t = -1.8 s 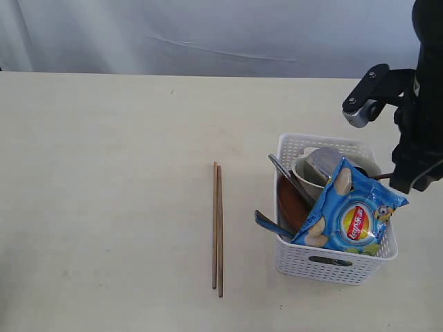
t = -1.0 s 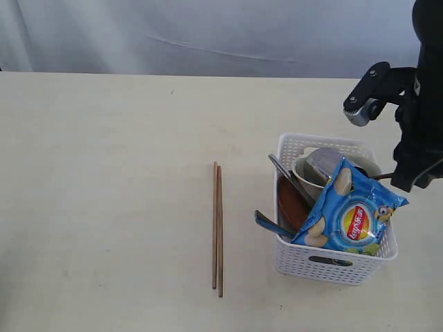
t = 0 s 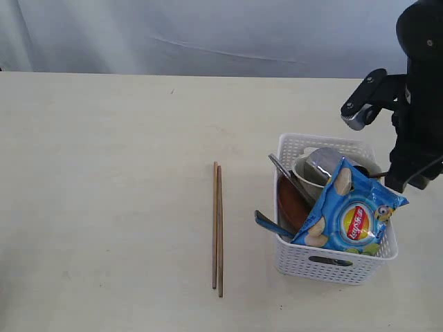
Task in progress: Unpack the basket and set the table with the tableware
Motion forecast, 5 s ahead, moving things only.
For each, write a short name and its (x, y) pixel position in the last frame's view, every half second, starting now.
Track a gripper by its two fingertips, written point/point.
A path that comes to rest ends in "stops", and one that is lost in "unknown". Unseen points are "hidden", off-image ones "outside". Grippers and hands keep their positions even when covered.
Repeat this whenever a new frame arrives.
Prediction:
dark red wooden spoon: (361, 176) (360, 169) (359, 161) (360, 151) (370, 134) (379, 117) (333, 129) (257, 139) (193, 139) (167, 156) (162, 206)
stainless steel cup: (328, 167) (326, 163) (323, 160) (322, 157) (323, 154) (325, 151) stops
blue Lay's chip bag: (350, 213) (351, 208) (353, 203) (354, 199) stops
white plastic basket: (334, 210) (334, 206) (334, 202) stops
robot's right gripper: (421, 131)/(442, 104) (427, 120)/(432, 114) (432, 124)/(436, 117) (428, 100)/(430, 92) outside outside (431, 86)/(428, 76) (361, 71)/(360, 61) (252, 21)/(246, 10) (204, 39)/(194, 31) (199, 63)/(188, 57)

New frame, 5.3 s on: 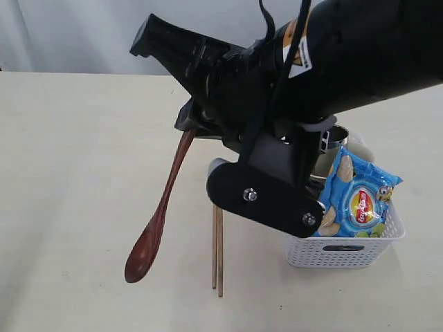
dark red wooden spoon: (159, 212) (156, 210) (153, 207) (141, 193) (137, 178) (141, 167) (138, 190) (137, 195) (137, 195) (135, 191) (140, 183)
robot's left gripper: outside (36, 36)/(41, 38) outside/(13, 86) outside outside (46, 149)/(46, 149) (13, 54)/(32, 61) (74, 47)/(117, 79) (109, 63)/(154, 99) (156, 73)/(193, 100) (171, 80)/(178, 86)
robot's right gripper: (195, 66)/(184, 60) (193, 66)/(182, 60) (190, 61)/(178, 54) (180, 46)/(169, 39) (182, 1)/outside (191, 6)/outside (180, 48)/(169, 40) (180, 48)/(168, 41) (180, 48)/(168, 41) (178, 45)/(166, 37) (183, 48)/(159, 31)

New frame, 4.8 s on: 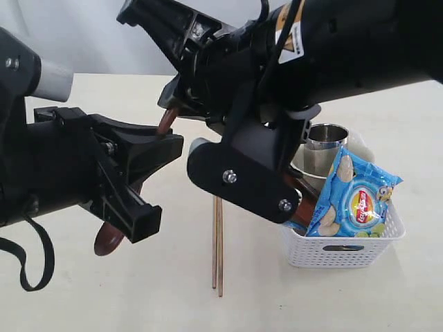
dark red wooden spoon: (133, 187) (150, 178) (166, 168) (183, 158) (121, 149) (145, 161) (200, 187) (229, 204) (235, 207) (240, 222) (242, 223)
robot's left gripper: (171, 80)/(178, 86) (171, 76)/(179, 82) (146, 54)/(154, 57) (212, 83)/(218, 85) (152, 92)/(159, 93) (183, 95)/(190, 97) (238, 115)/(245, 116) (258, 135)/(265, 135) (260, 141)/(267, 141) (261, 151)/(268, 150) (261, 150)/(268, 150)
robot's right gripper: (177, 44)/(165, 36) (198, 54)/(150, 12) outside outside outside outside outside outside outside outside outside

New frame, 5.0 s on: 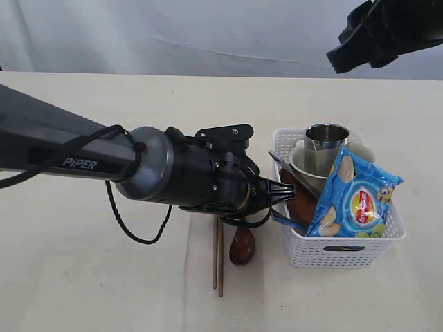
dark red wooden spoon: (242, 223) (245, 225) (253, 223) stops
stainless steel cup: (325, 150) (325, 150) (325, 150) (325, 150) (325, 150) (325, 150) (325, 150) (325, 150) (324, 149) (325, 132) (247, 109)
robot's left gripper: (261, 150)/(268, 150) (258, 150)/(271, 149) (249, 137)/(277, 137) (223, 106)/(253, 110) (172, 90)/(173, 90) (129, 73)/(129, 73) (132, 71)/(132, 71) (132, 71)/(132, 71) (132, 71)/(132, 71) (132, 71)/(132, 71) outside
robot's right gripper: outside outside outside outside outside (306, 23)/outside (292, 59)/(313, 35) (305, 88)/(327, 67) (303, 104)/(312, 97) (307, 92)/(311, 89) (266, 43)/(270, 39)

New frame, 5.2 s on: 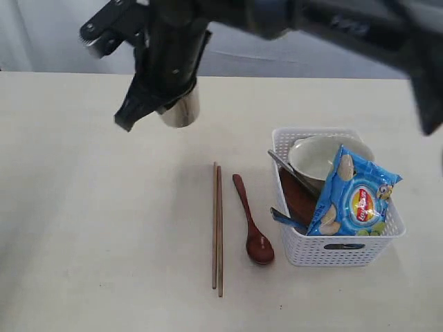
stainless steel cup: (178, 100) (151, 127) (146, 137) (146, 139) (135, 136) (131, 145) (130, 155) stops
robot's right gripper: (157, 55)/(161, 51) (125, 92)/(127, 89) (129, 98)/(131, 95) (129, 102)/(132, 98) (115, 93)/(118, 90) (115, 115)/(118, 112) (98, 126)/(124, 100) (76, 72)/(107, 43) outside (319, 46)/(345, 19) (305, 61)/(330, 38)

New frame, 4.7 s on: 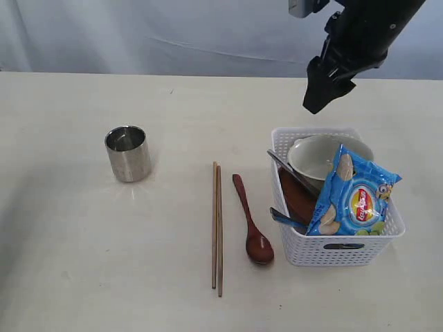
blue Lay's chip bag: (353, 196) (353, 196) (353, 196) (353, 196) (353, 196) (353, 196) (354, 196) (355, 196) (356, 184) (361, 122) (223, 93)
robot's right gripper: (312, 53)/(338, 27) (316, 74)/(341, 49) (303, 76)/(322, 62) (307, 80)/(331, 58) (334, 104)/(365, 71) (339, 133)/(369, 98) (334, 134)/(364, 99) (339, 132)/(359, 109) (349, 121)/(349, 120) (362, 34)/(362, 34) (226, 9)/(226, 8)

